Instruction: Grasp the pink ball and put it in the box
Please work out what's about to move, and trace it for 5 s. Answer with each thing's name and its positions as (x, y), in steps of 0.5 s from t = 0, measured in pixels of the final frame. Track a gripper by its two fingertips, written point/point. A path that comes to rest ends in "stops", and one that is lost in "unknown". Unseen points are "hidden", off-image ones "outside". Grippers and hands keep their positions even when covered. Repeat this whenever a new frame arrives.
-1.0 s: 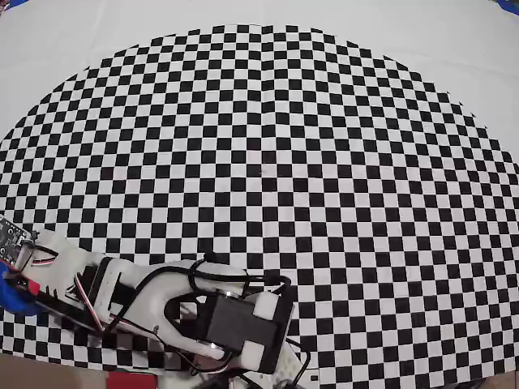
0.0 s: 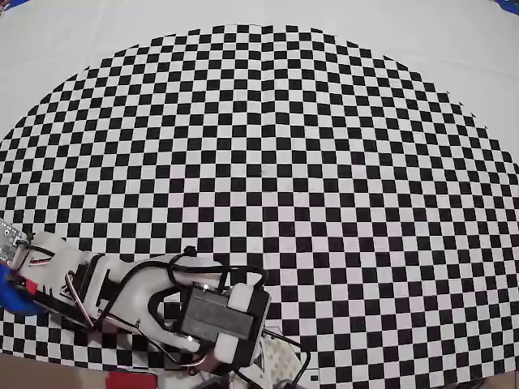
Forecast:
gripper: (6, 240)/(3, 253) (7, 241)/(4, 255) (11, 245)/(8, 258) (6, 241)/(3, 254) (4, 241)/(2, 253) (2, 239)/(0, 252) (2, 239)/outside (3, 240)/(0, 252) (3, 240)/(0, 253) (0, 240)/outside (0, 177)/outside

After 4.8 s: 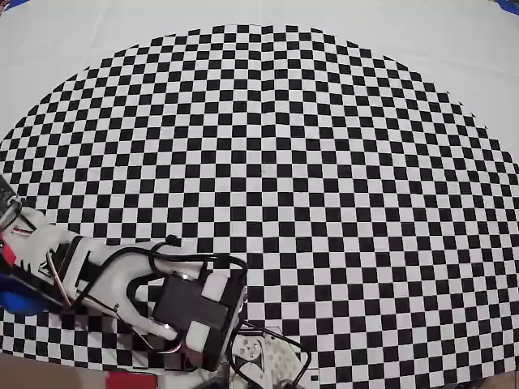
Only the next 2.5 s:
gripper: outside (54, 115)/(38, 118) (163, 93)/(163, 93) (223, 138)/(223, 138) (241, 165)/(241, 165) (247, 174)/(247, 174)

